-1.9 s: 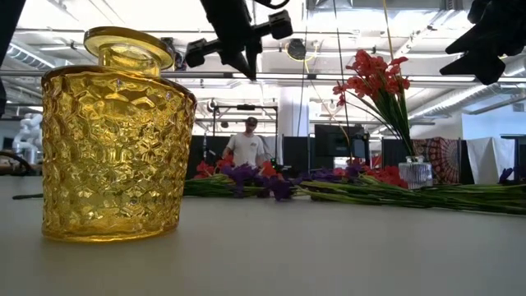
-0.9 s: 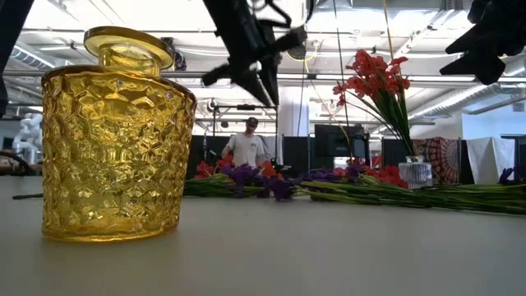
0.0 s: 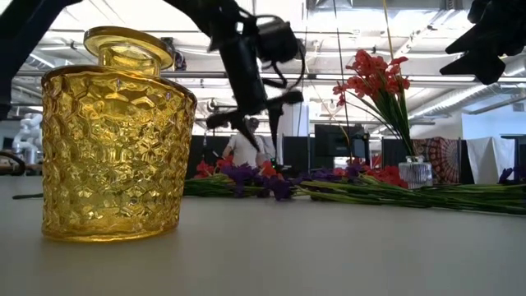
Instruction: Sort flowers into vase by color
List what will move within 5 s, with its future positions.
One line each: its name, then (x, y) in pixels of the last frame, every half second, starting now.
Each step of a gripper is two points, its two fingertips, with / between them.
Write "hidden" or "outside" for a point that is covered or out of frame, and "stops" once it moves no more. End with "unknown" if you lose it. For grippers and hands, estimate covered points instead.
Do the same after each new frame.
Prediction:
red artificial flower bunch: (302, 178) (302, 178) (302, 178) (302, 178) (302, 178) (302, 178) (302, 178) (302, 178) (302, 178) (302, 178) (300, 154)
purple artificial flower bunch: (196, 186) (196, 186) (196, 186) (196, 186) (196, 186) (196, 186) (195, 186) (193, 186) (189, 186) stops
robot's left gripper: (258, 152)/(273, 148) (248, 174)/(264, 171) (254, 175)/(271, 172) (256, 172)/(272, 169) (255, 173)/(271, 169) (253, 172)/(269, 168) (255, 183)/(271, 180) (253, 191)/(269, 189) (253, 191)/(268, 189) (260, 191)/(261, 190) (271, 169)/(272, 168)

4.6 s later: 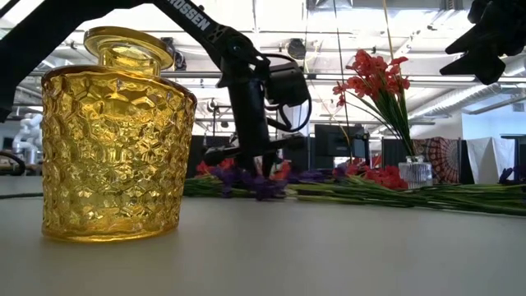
red artificial flower bunch: (302, 178) (299, 148) (296, 118) (280, 45) (252, 11) (253, 15) (276, 19) (326, 11) (365, 5) (385, 4) (401, 5)
robot's left gripper: (261, 190)/(263, 190) (273, 158)/(274, 158) (274, 103)/(276, 103) (268, 49)/(270, 49) (252, 9)/(254, 8) (258, 13)/(261, 12) (272, 18)/(275, 18) outside outside (407, 4)/(409, 2) outside
robot's right gripper: (445, 54)/(440, 73) (445, 54)/(440, 73) (445, 54)/(440, 73) (445, 54)/(440, 73) (445, 54)/(439, 73) (445, 54)/(440, 73) (443, 52)/(438, 71) (441, 48)/(437, 70) (445, 33)/(435, 56) (451, 7)/(433, 32) (441, 1)/(421, 27)

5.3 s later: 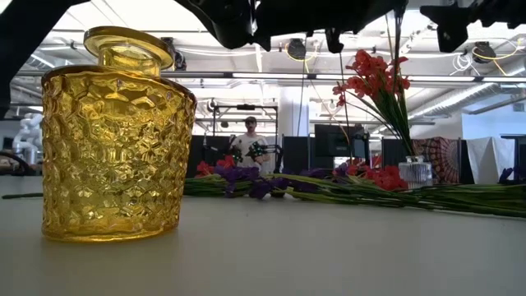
red artificial flower bunch: (400, 5) (399, 7) (399, 8) (399, 10) (401, 10) (402, 10) (403, 10) (408, 8) (445, 5) (439, 26) (427, 37)
robot's left gripper: outside outside (404, 0)/outside (404, 0)/outside (407, 0)/outside outside outside outside (404, 13)/(414, 1) (360, 48)/(371, 43) (325, 64)/(336, 63)
robot's right gripper: outside/(419, 10) outside outside outside/(373, 14) outside/(374, 3) outside outside outside outside (429, 32)/(429, 32) (412, 50)/(412, 50)

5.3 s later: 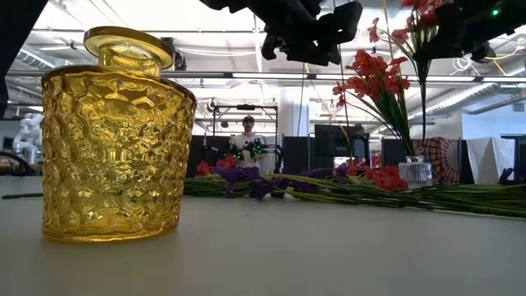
red artificial flower bunch: (419, 43) (417, 49) (413, 63) (413, 66) (412, 69) (412, 72) (413, 78) (418, 82) (421, 85) (418, 89) (415, 92)
robot's right gripper: (413, 58)/(413, 58) (412, 62)/(412, 62) (408, 69)/(408, 69) (408, 75)/(408, 75) (408, 76)/(408, 77) (403, 75)/(405, 76) (401, 75)/(407, 76) (417, 70)/(424, 72) (420, 66)/(426, 70) (417, 71)/(423, 74) (411, 75)/(416, 77)

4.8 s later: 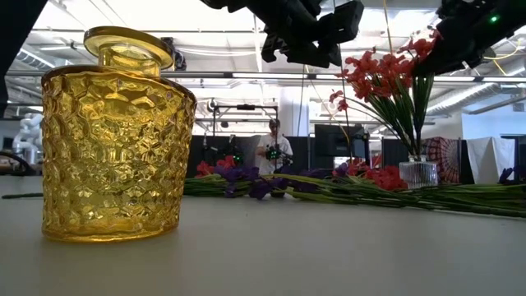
robot's left gripper: (328, 64)/(340, 62) (328, 64)/(340, 62) (329, 64)/(340, 62) (328, 65)/(340, 63) (327, 70)/(338, 68) (314, 92)/(323, 94) (242, 141)/(250, 145) (179, 149)/(186, 154) (177, 153)/(183, 159) (178, 179)/(183, 183) (184, 178)/(189, 183)
robot's right gripper: (412, 76)/(417, 78) (411, 75)/(416, 78) (411, 77)/(420, 83) (418, 68)/(426, 80) (483, 41)/(471, 69) outside/(504, 78) (520, 44)/(494, 75) (518, 43)/(489, 73) stops

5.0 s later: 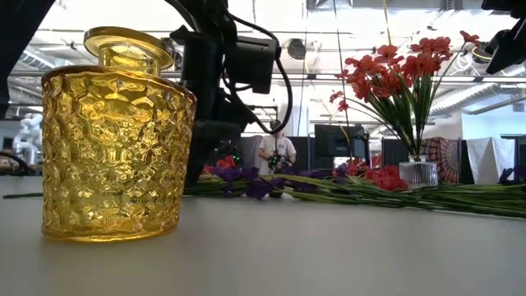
purple artificial flower bunch: (187, 186) (186, 186) (175, 186) (170, 185) (165, 170) (180, 136) (214, 96) (233, 58) (209, 29) (175, 7) (138, 3)
robot's left gripper: (183, 178)/(189, 183) (190, 179)/(195, 183) (176, 191)/(181, 196) (175, 194)/(176, 195) (169, 171)/(169, 171) (183, 126)/(183, 126) (214, 86)/(215, 86) (244, 50)/(244, 50) (249, 1)/(249, 1) outside outside

